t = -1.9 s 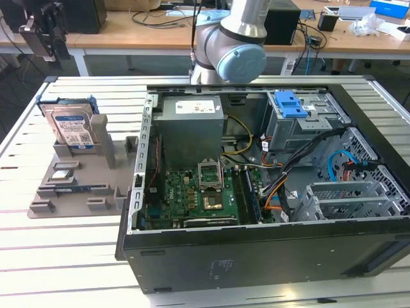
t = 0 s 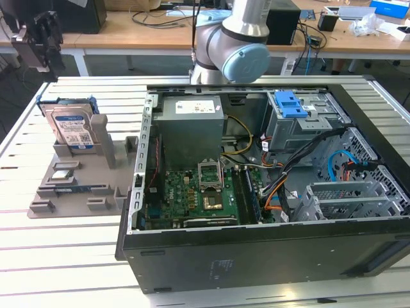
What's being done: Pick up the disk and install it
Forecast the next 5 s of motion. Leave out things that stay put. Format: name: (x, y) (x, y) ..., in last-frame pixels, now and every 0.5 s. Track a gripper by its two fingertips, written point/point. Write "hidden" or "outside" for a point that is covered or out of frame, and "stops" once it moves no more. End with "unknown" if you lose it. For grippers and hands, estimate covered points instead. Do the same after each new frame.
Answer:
robot gripper: (50, 81)/(55, 73) (46, 90)/(51, 80) (46, 97)/(51, 87) (49, 103)/(54, 92) (53, 112)/(58, 102) (55, 118)/(59, 108) (56, 121)/(60, 110) (56, 121)/(60, 110) (57, 120)/(60, 112) stops

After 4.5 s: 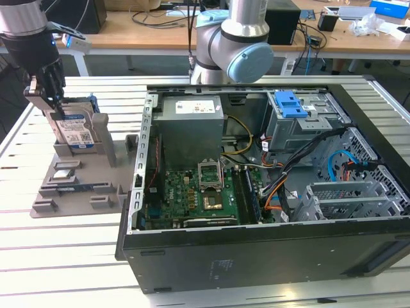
hard disk in blue caddy: (73, 123) (72, 122) (72, 120) (71, 118) (70, 117) (69, 114) (68, 112) (67, 109) (65, 106) (63, 100) (61, 94)
robot gripper: (58, 119)/(60, 113) (57, 118)/(59, 111) (56, 116)/(58, 109) (55, 114)/(58, 108) (54, 112)/(57, 106) (53, 109)/(55, 103) (51, 106)/(54, 100) (49, 102)/(52, 96) (47, 98)/(51, 92) (44, 92)/(48, 86) (42, 85)/(45, 80)

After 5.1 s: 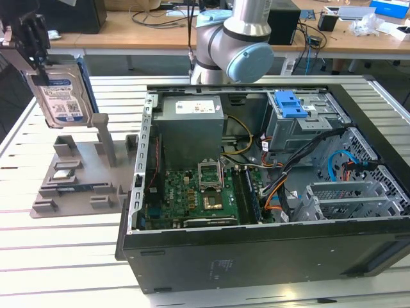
hard disk in blue caddy: (61, 93) (59, 88) (57, 83) (55, 79) (53, 76) (51, 72) (50, 69) (48, 65) (45, 59) (43, 52) (40, 45)
robot gripper: (41, 84)/(44, 78) (38, 79)/(41, 73) (36, 74)/(39, 68) (33, 69)/(37, 64) (31, 65)/(35, 60) (29, 60)/(33, 55) (27, 57)/(31, 52) (25, 53)/(29, 48) (22, 46)/(26, 41) (18, 39)/(22, 34) (15, 32)/(19, 27)

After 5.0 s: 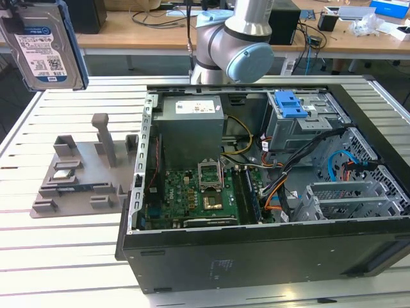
hard disk in blue caddy: (40, 45) (38, 41) (37, 38) (35, 35) (34, 32) (33, 29) (32, 26) (31, 24) (30, 22) (30, 20) (29, 18)
robot gripper: (15, 32)/(19, 27) (13, 28)/(17, 23) (11, 24)/(15, 19) (9, 19)/(13, 15) (7, 16)/(12, 12) (6, 13)/(10, 8) (4, 11)/(9, 6) outside outside outside outside

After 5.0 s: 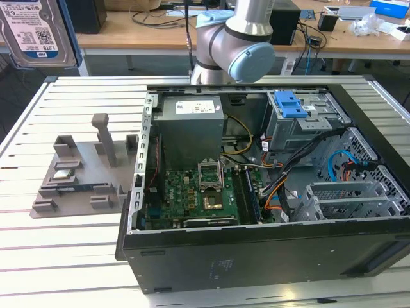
hard disk in blue caddy: (29, 18) (45, 19) (62, 20) (80, 21) (98, 21) (115, 21) (130, 21) (146, 21) (166, 22) (180, 22) (193, 22)

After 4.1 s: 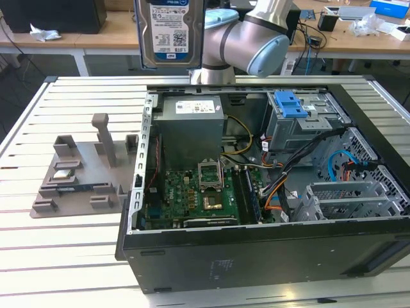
hard disk in blue caddy: (170, 22) (183, 22) (196, 22) (209, 22) (220, 23) (225, 28) (226, 30) (227, 33) (228, 35) (230, 37) (231, 39)
robot gripper: outside outside outside outside (209, 4)/(209, 1) (213, 9)/(213, 4) (214, 12)/(214, 7) (215, 14)/(215, 9) (217, 15)/(217, 10) (218, 17)/(218, 12) (219, 19)/(219, 14)

